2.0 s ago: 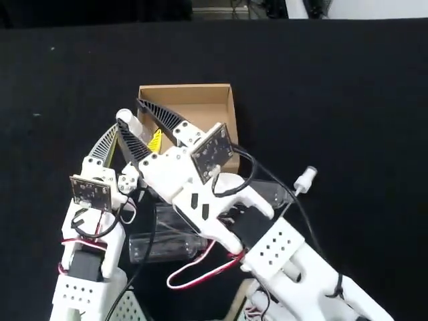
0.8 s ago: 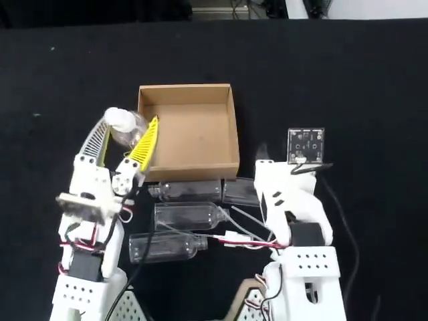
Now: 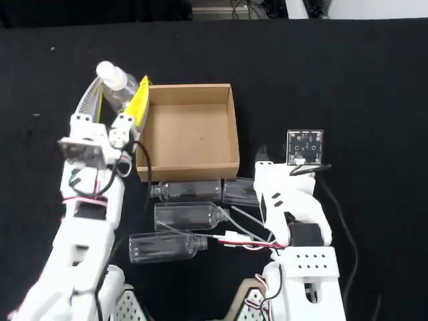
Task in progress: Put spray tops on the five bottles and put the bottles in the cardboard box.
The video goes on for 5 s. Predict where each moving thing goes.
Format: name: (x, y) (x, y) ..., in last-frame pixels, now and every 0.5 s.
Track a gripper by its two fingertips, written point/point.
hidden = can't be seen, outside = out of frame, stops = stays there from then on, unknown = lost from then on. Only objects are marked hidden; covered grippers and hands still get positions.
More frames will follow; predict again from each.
clear bottle with white spray top: (120, 90) (136, 85) (147, 86) (155, 88) (158, 92) (159, 95) (158, 94) (156, 93) (155, 92) (153, 92) (150, 92)
left gripper: (100, 76)/(146, 76) (122, 70)/(160, 73) (134, 70)/(169, 75) (143, 72)/(176, 78) (146, 76)/(179, 82) (147, 81)/(179, 87) (146, 80)/(178, 85) (144, 79)/(176, 84) (142, 78)/(174, 83) (140, 76)/(172, 82) (135, 72)/(172, 79)

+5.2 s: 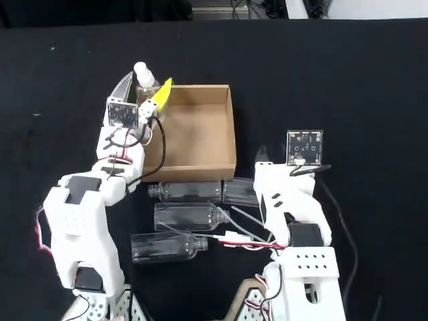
left gripper: (133, 71)/(171, 78) (132, 72)/(171, 79) (126, 81)/(167, 88) (112, 92)/(157, 98) (109, 112)/(154, 120) (117, 150)/(158, 163) (140, 189)/(168, 213) (160, 213)/(173, 249) (171, 230)/(173, 273) (169, 236)/(166, 274) (165, 238)/(162, 270)
right gripper: (263, 146)/(290, 145) (263, 146)/(290, 145) (263, 146)/(290, 145) (263, 146)/(290, 145) (263, 146)/(290, 145) (263, 146)/(290, 145) (270, 144)/(296, 144) (289, 141)/(312, 143) (300, 139)/(321, 142) stops

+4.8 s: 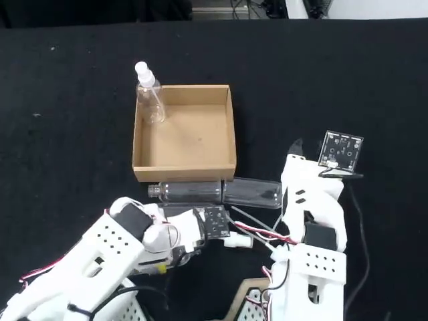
clear plastic bottle: (165, 253) (160, 250) (155, 247) (150, 243) (75, 225) (16, 212) (16, 217) (16, 223) (24, 220) (32, 217) (40, 214)
left gripper: (167, 239)/(163, 271) (162, 236)/(160, 270) (158, 233)/(158, 268) (154, 229)/(155, 267) (69, 215)/(90, 236) (2, 203)/(39, 212) (2, 206)/(38, 214) (2, 209)/(37, 215) (11, 206)/(46, 212) (19, 202)/(56, 210) (28, 199)/(66, 207)

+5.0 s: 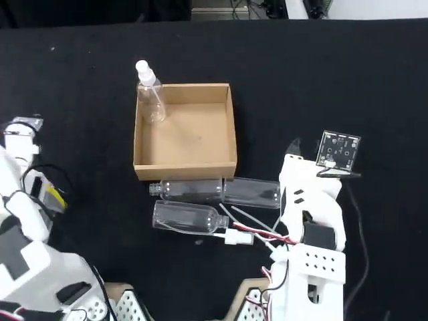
clear plastic bottle: (40, 214) (47, 215) (46, 215) (36, 194) (43, 169) (69, 157) (78, 165) stops
left gripper: (28, 199)/(66, 207) (34, 206)/(70, 215) (32, 207)/(67, 217) (22, 184)/(57, 187) (25, 159)/(58, 151) (47, 149)/(77, 132) (57, 156)/(85, 139) stops
right gripper: (298, 138)/(319, 141) (298, 138)/(319, 141) (298, 138)/(319, 141) (298, 138)/(319, 141) (298, 139)/(319, 142) (299, 142)/(320, 144) (304, 156)/(325, 159) (305, 166)/(328, 172) (301, 170)/(323, 182) (305, 174)/(322, 187) (329, 174)/(344, 185)

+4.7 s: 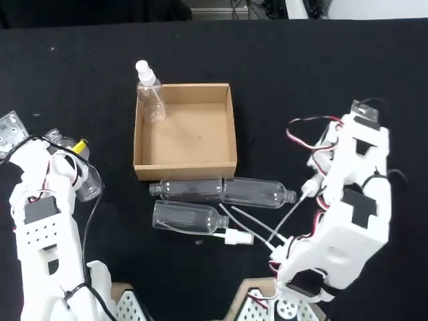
clear plastic bottle: (77, 167) (77, 167) (77, 167) (80, 165) (85, 164) (89, 162) (100, 160) (112, 154) (120, 145) (151, 149) (157, 151)
white spray top with tube: (300, 201) hidden hidden hidden hidden (333, 144) (274, 123) (217, 89) (208, 66) (206, 63) (189, 75)
left gripper: (56, 159)/(86, 141) (56, 159)/(86, 141) (56, 159)/(86, 141) (60, 158)/(90, 140) (64, 156)/(95, 139) (69, 154)/(100, 138) (77, 149)/(115, 141) (94, 138)/(132, 138) (101, 126)/(141, 127) (135, 127)/(175, 135) (142, 128)/(181, 138)
right gripper: (308, 175)/(324, 187) (343, 173)/(357, 184) (352, 168)/(365, 179) (349, 149)/(364, 158) (345, 125)/(362, 134) (341, 102)/(359, 109) (270, 89)/(296, 87) (205, 60)/(233, 53) (198, 35)/(228, 28) (196, 36)/(228, 27) (176, 52)/(206, 41)

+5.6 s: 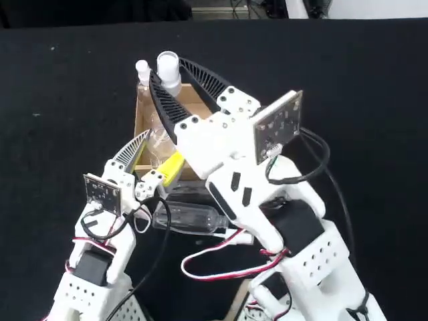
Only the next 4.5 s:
white spray top with tube: (167, 90) (171, 85) (180, 79) (188, 74) (180, 76) (180, 80) (182, 86) (170, 98) (158, 110) (159, 132)
right gripper: (151, 70)/(179, 58) (156, 67)/(186, 54) (167, 61)/(200, 48) (176, 53)/(209, 41) (166, 58)/(196, 45) (166, 62)/(196, 49) (168, 68)/(200, 56) (154, 79)/(182, 66) (139, 90)/(163, 76) (140, 108)/(164, 89)

